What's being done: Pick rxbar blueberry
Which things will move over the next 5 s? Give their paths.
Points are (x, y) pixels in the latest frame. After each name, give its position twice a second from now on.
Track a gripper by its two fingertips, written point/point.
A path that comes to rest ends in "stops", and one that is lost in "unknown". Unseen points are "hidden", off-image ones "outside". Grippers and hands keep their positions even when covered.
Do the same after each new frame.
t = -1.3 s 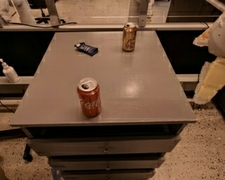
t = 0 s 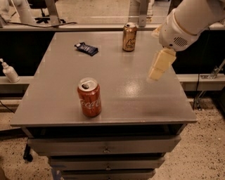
robot gripper: (150, 80)/(153, 34) (124, 74)/(131, 32) (113, 71)/(123, 30) (106, 68)/(118, 30) (93, 61)/(108, 30) (89, 59)/(105, 32) (89, 58)/(104, 33) (86, 56)/(101, 34) (81, 55)/(97, 35) (76, 55)/(93, 37) (76, 53)/(88, 42)

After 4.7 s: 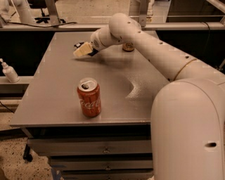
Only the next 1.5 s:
robot gripper: (75, 55)/(91, 38) (78, 52)/(86, 44) (79, 51)/(84, 44) (78, 50)/(84, 43)

